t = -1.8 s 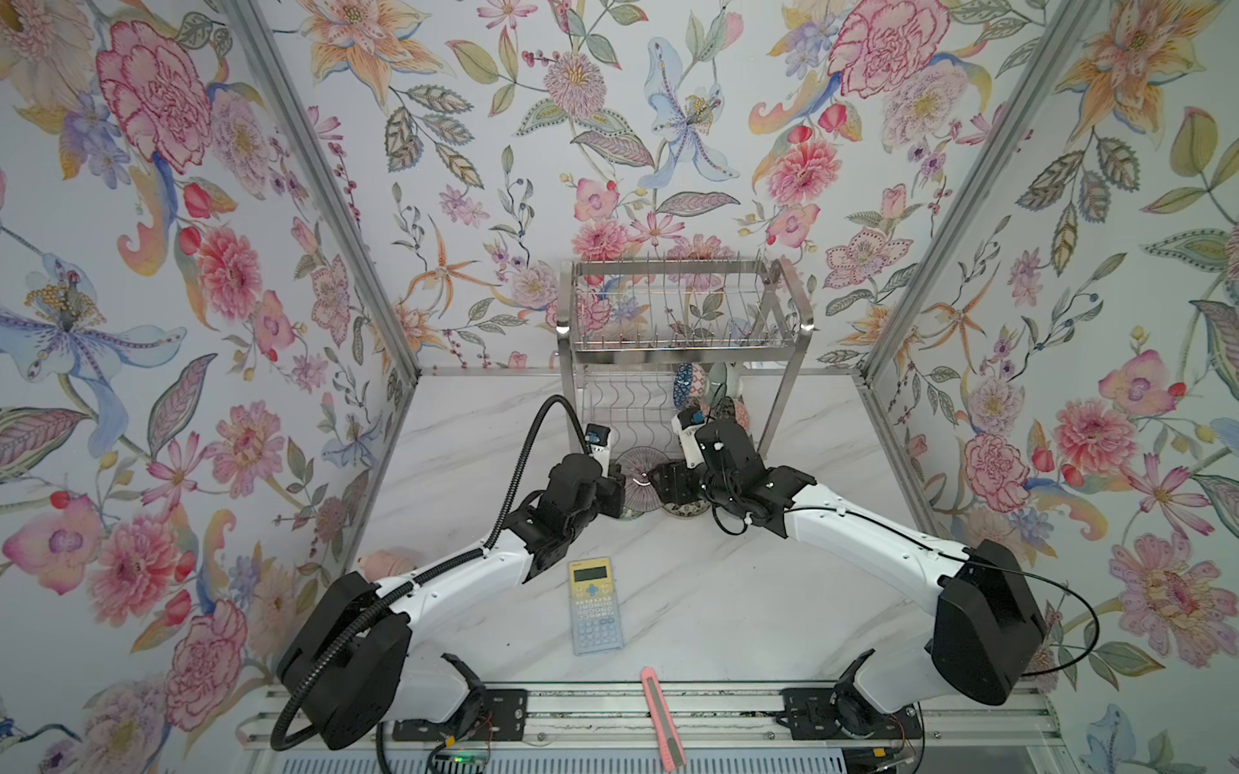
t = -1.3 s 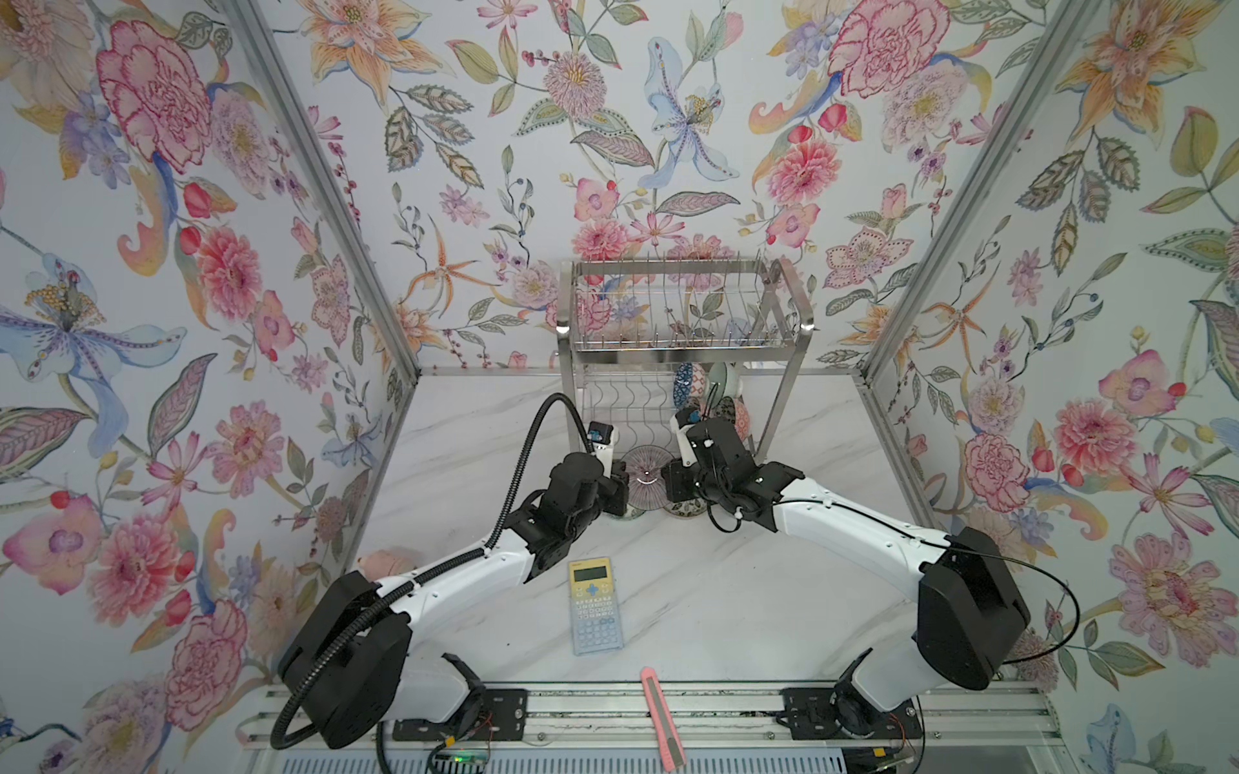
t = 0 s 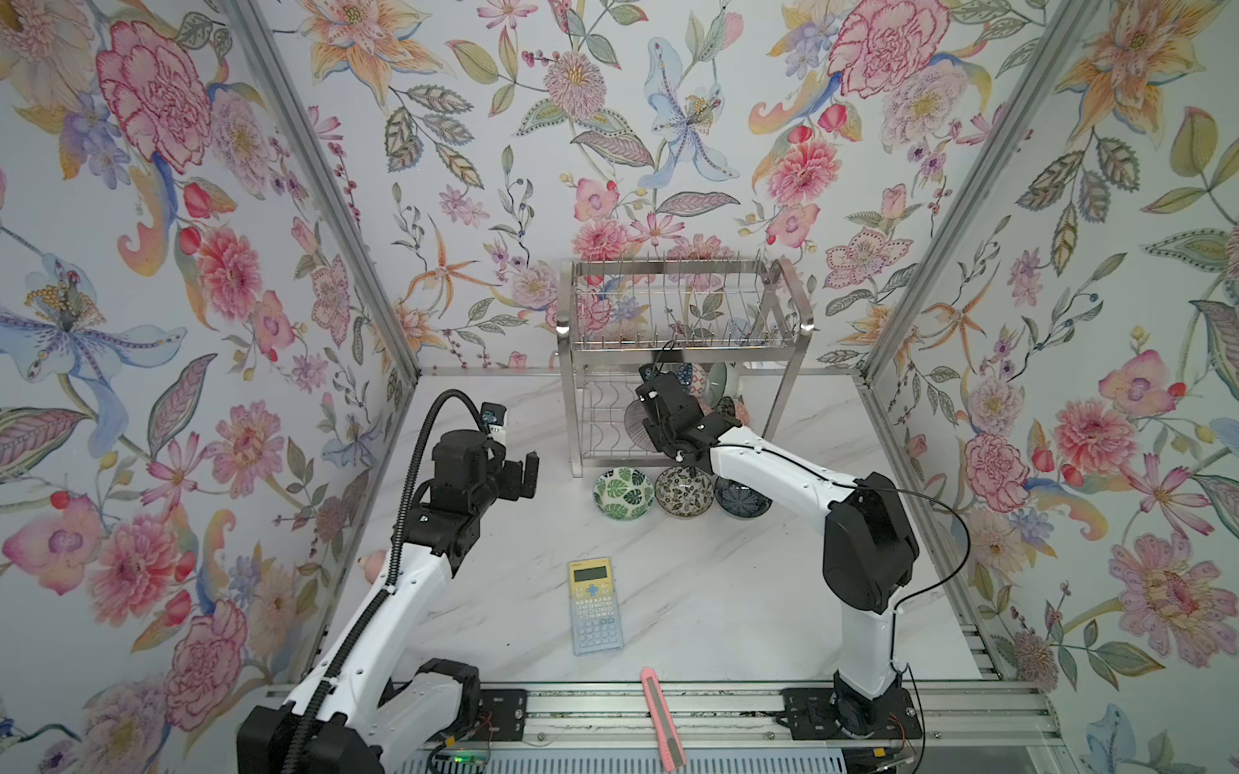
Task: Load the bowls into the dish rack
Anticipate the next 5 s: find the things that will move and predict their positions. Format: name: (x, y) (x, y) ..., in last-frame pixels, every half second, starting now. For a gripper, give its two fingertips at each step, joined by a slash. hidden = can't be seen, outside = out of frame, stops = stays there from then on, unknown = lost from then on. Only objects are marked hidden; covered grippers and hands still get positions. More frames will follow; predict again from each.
purple striped bowl: (647, 424) (641, 397) (649, 388) stops
robot's left gripper: (481, 446)/(534, 456) (481, 445)/(534, 455) (481, 445)/(535, 455) (483, 445)/(536, 455) (483, 445)/(536, 456) (484, 447)/(537, 457) (484, 448)/(537, 459) (486, 450)/(538, 460) (489, 452)/(541, 462) (544, 462)/(594, 476) (557, 480)/(604, 490)
robot's right gripper: (671, 412)/(675, 410) (659, 391)/(662, 389) (670, 374)/(673, 372) (672, 365)/(674, 363) (665, 370)/(671, 367) (659, 375)/(677, 365) (642, 390)/(678, 368) (642, 426)/(681, 400) (658, 445)/(700, 419) (697, 446)/(745, 426) (703, 447)/(752, 429)

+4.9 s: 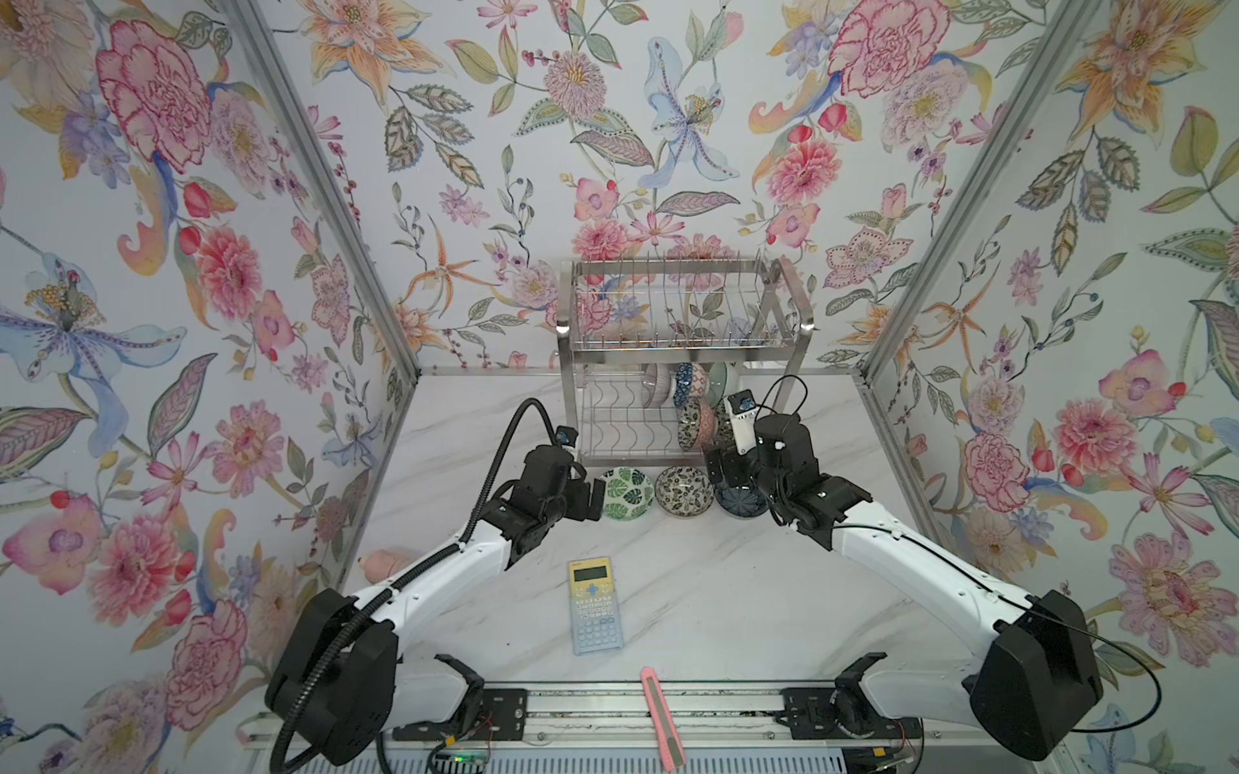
green leaf-patterned bowl: (623, 491) (623, 491) (623, 491) (623, 491) (624, 492) (625, 494) (626, 495) (619, 495) (620, 490) (641, 476) (659, 471)
robot's left gripper: (556, 476)/(603, 487) (561, 485)/(607, 494) (565, 489)/(610, 498) (572, 500)/(612, 508) (583, 494)/(615, 500) (595, 491)/(610, 493) (603, 484)/(605, 484) (593, 491)/(596, 491) (594, 476)/(596, 476) (617, 454)/(619, 455) (637, 458)/(639, 458)
robot's right gripper: (703, 446)/(752, 429) (706, 451)/(755, 433) (708, 451)/(756, 434) (708, 451)/(757, 434) (708, 451)/(757, 434) (709, 451)/(758, 434) (710, 450)/(759, 433) (711, 451)/(760, 434) (706, 456)/(754, 439) (677, 465)/(721, 452) (667, 465)/(700, 461)

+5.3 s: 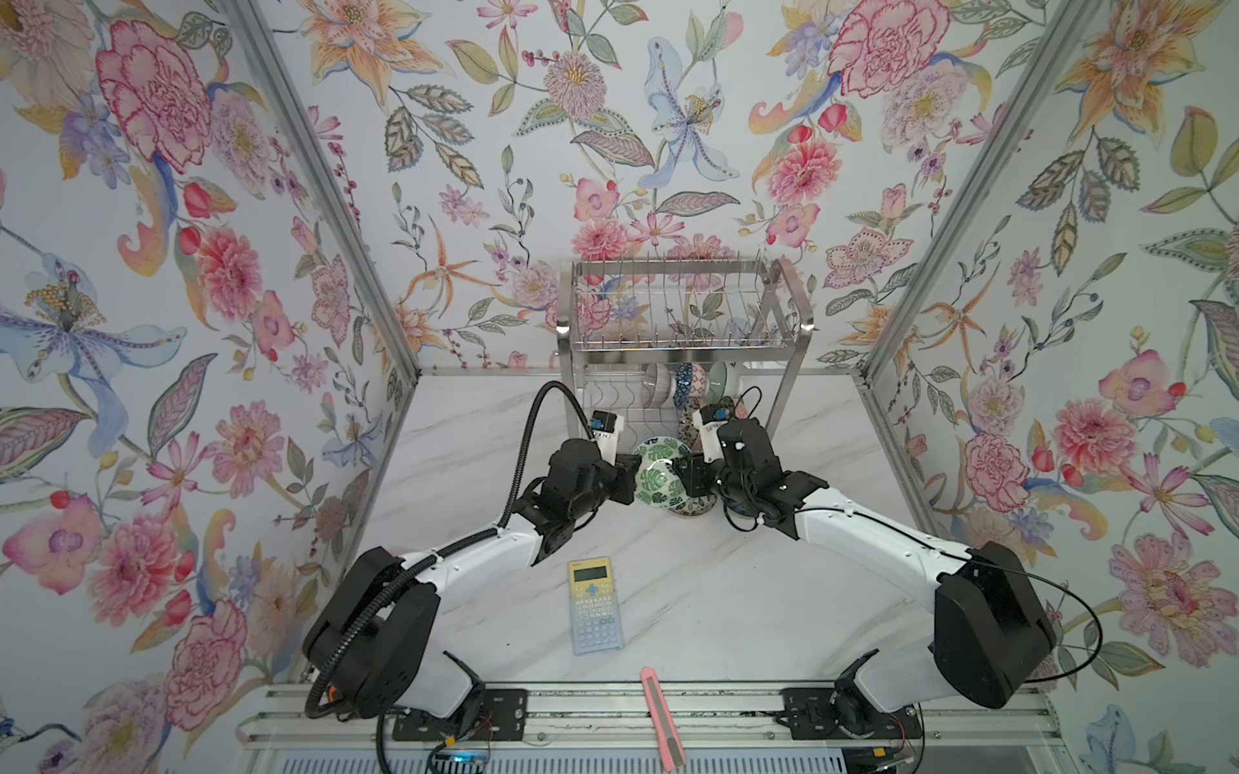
green leaf-patterned bowl: (662, 472) (667, 472) (671, 457) (668, 434) (662, 430) stops
robot's left gripper: (639, 459)/(641, 459) (638, 457)/(644, 458) (563, 426)/(614, 441) (491, 449)/(544, 460) stops
robot's right gripper: (673, 464)/(685, 463) (680, 466)/(683, 465) (692, 444)/(695, 443) (688, 428)/(691, 427) (683, 411)/(686, 410) (683, 405)/(686, 403) (683, 394)/(685, 393) (678, 397)/(681, 395) (669, 405)/(677, 398) (657, 421)/(683, 401) (653, 428)/(691, 402)

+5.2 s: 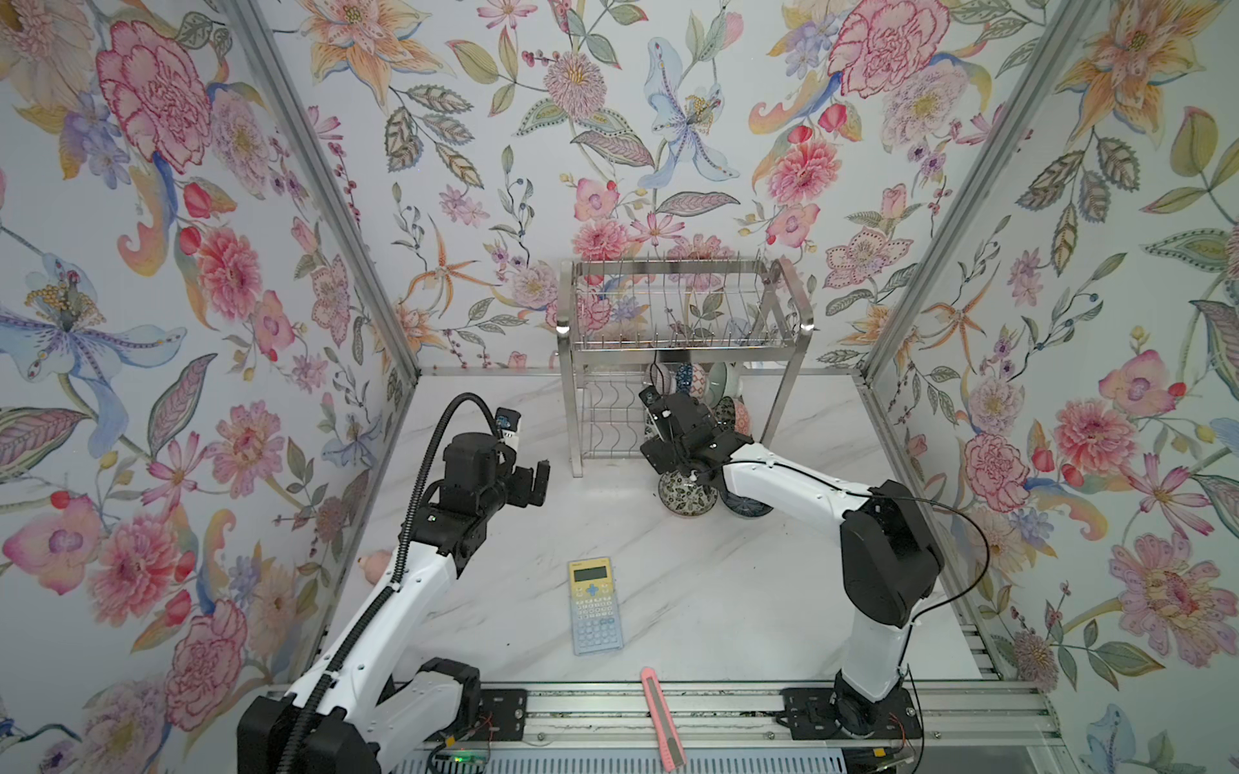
robot's left gripper: (495, 452)/(546, 464) (530, 441)/(582, 459) (587, 468)/(634, 488) (624, 476)/(669, 498) (637, 486)/(680, 506) (634, 473)/(677, 487) (646, 467)/(680, 477) (653, 476)/(676, 483) (660, 478)/(670, 482) (664, 476)/(668, 477) (652, 487)/(655, 488)
robot's right gripper: (656, 444)/(695, 416) (707, 444)/(758, 419) (769, 482)/(826, 462) (773, 498)/(829, 479) (769, 492)/(825, 473) (779, 482)/(838, 467) stops

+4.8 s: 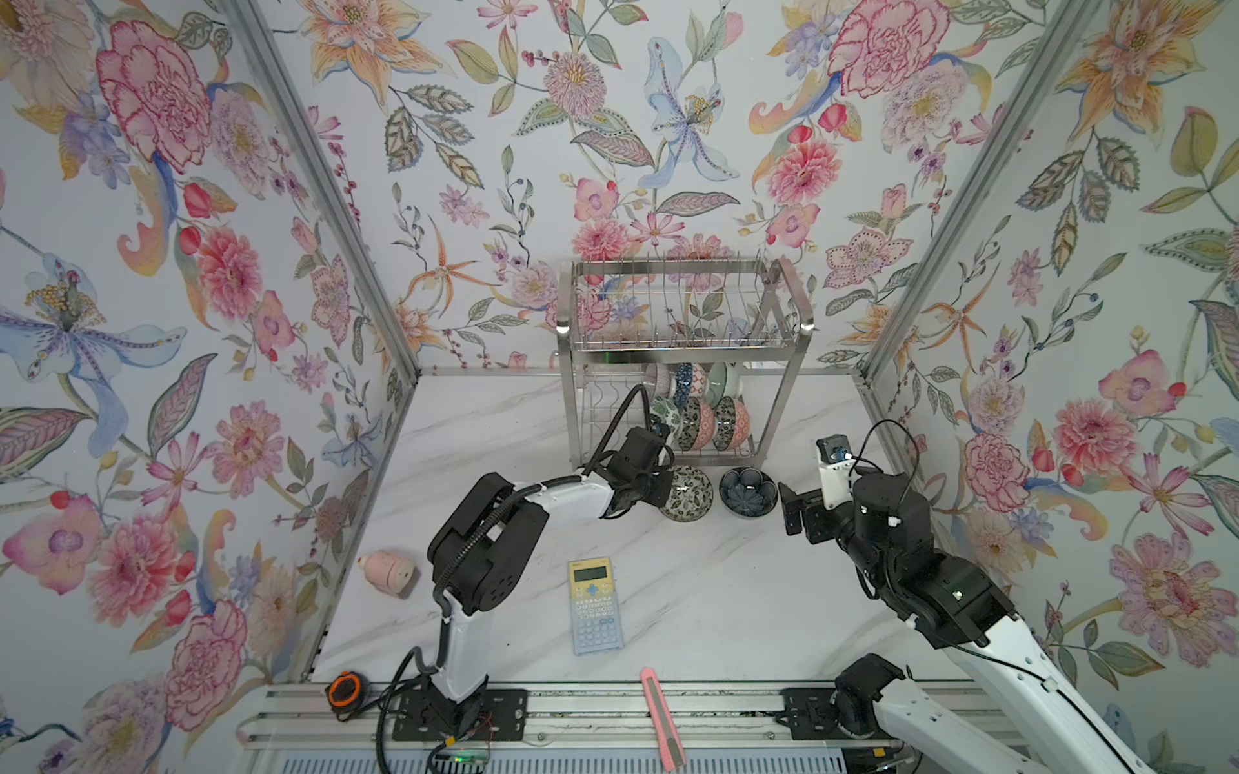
black-and-white floral bowl: (683, 491) (666, 488) (646, 481) (630, 473) (630, 465) (631, 460) (633, 459) (636, 454) (633, 440) (626, 424) (623, 412)
robot's left gripper: (660, 479)/(663, 480) (642, 485)/(645, 487) (617, 458)/(620, 459) (603, 456)/(607, 457) (605, 454)/(608, 455) (605, 448)/(608, 449) (609, 445)/(612, 446) (522, 418)/(576, 428) (479, 452)/(533, 462) stops
robot's right gripper: (781, 485)/(841, 468) (775, 487)/(834, 468) (745, 472)/(801, 453) (674, 447)/(726, 429) (642, 457)/(687, 446) (642, 454)/(669, 451) (657, 455)/(659, 455) (658, 452)/(662, 452) (659, 434)/(662, 434) (653, 415)/(656, 414) (639, 398)/(642, 397)

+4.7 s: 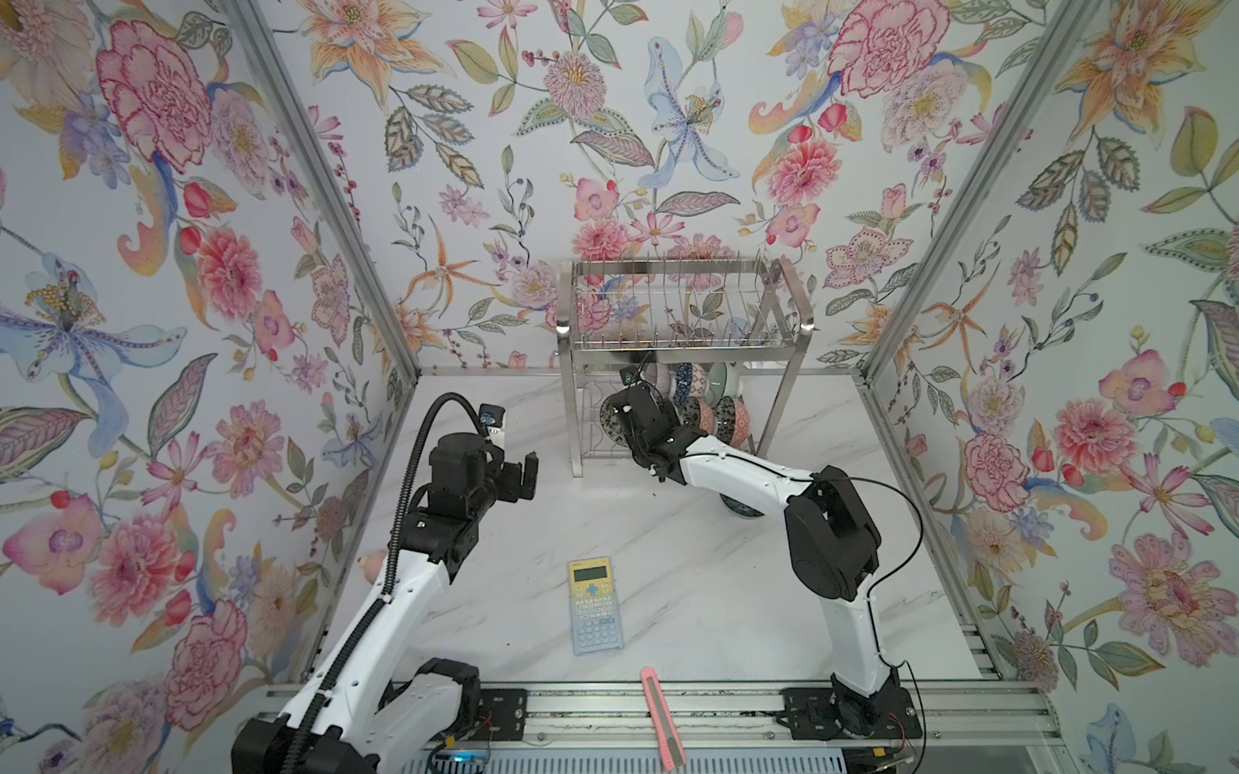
black-and-white floral bowl: (623, 418) (622, 407) (623, 399) (625, 394) stops
robot's right gripper: (650, 407)/(653, 406) (633, 395)/(635, 394) (628, 374)/(630, 372) (628, 367)/(631, 366) (628, 366)/(630, 365) (635, 363)/(637, 362) (640, 364)/(643, 362) (630, 373)/(637, 369) (633, 376)/(640, 372) stops

